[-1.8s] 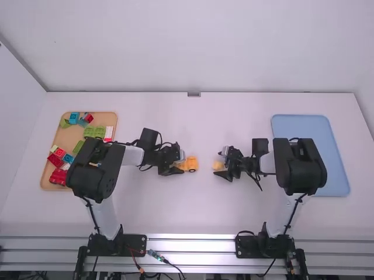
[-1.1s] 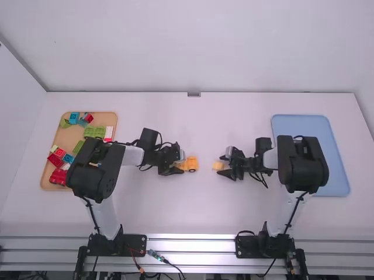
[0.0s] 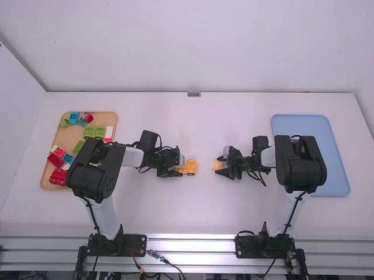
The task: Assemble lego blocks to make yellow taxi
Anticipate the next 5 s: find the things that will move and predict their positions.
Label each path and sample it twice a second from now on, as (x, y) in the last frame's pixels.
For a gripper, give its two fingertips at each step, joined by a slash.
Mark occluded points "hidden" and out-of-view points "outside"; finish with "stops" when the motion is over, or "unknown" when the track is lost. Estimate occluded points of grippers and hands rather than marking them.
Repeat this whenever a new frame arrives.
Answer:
yellow lego brick: (217, 165) (217, 165) (217, 165) (217, 164) (207, 162) (199, 160) (195, 162) (193, 164) stops
robot's right gripper: (215, 171)/(217, 160) (216, 169)/(217, 161) (216, 169)/(218, 161) (216, 168)/(217, 162) (210, 162)/(211, 156) (198, 163)/(198, 157) (195, 165)/(195, 158) (192, 166)/(192, 160) (192, 169)/(192, 163) stops

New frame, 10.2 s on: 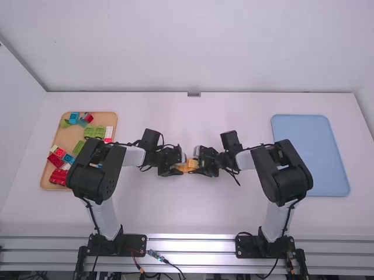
yellow lego brick: (193, 164) (198, 164) (201, 168) (203, 169) (203, 169) (203, 169) (203, 169) (203, 168) (204, 168) (204, 167) (200, 160)
robot's right gripper: (193, 171)/(193, 160) (193, 168)/(194, 162) (197, 170)/(199, 159) (201, 170)/(204, 155) (202, 175)/(206, 162) (202, 176)/(206, 164) (201, 175)/(205, 163) (200, 172)/(203, 162) (201, 169)/(203, 164) (200, 170)/(202, 164) (198, 162)/(199, 156)

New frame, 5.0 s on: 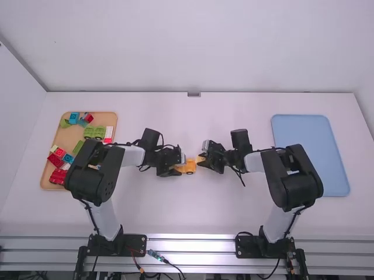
yellow lego brick: (200, 160) (192, 162) (191, 164) stops
robot's right gripper: (198, 162)/(199, 156) (190, 164)/(191, 158) (188, 167)/(189, 161) (186, 169)/(186, 163) (186, 169)/(187, 162) (187, 168)/(187, 162) (187, 169)/(188, 160) (187, 172)/(190, 156) (193, 170)/(196, 155) (199, 159)/(200, 159) (191, 161)/(191, 161)

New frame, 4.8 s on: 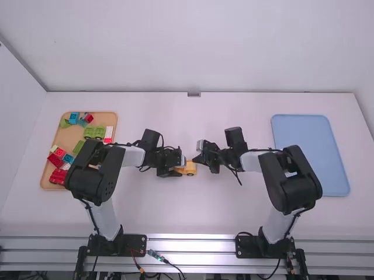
robot's right gripper: (193, 160)/(193, 160) (189, 163)/(189, 163) (187, 166)/(187, 166) (188, 165)/(188, 165) (187, 165)/(187, 165) (186, 165)/(186, 165) (187, 165)/(187, 165) (186, 165)/(186, 165) (189, 165)/(189, 165) (205, 151)/(205, 151) (212, 158)/(223, 138)

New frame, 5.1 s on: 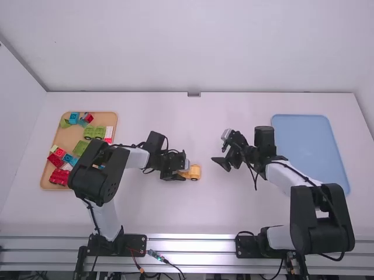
robot's left gripper: (186, 166)/(185, 178) (185, 159)/(186, 180) (176, 160)/(177, 181) (148, 122)/(157, 143) (114, 109)/(130, 127) (91, 121)/(107, 138) (93, 120)/(109, 138) (92, 132)/(111, 145) (86, 126)/(102, 142) (92, 128)/(106, 144) (89, 127)/(109, 136)
robot's right gripper: (212, 158)/(223, 138) (212, 158)/(223, 138) (212, 156)/(223, 136) (213, 146)/(227, 128) (217, 144)/(232, 127) (217, 142)/(232, 125) (217, 137)/(233, 119) (217, 136)/(234, 119) (215, 137)/(231, 120) stops

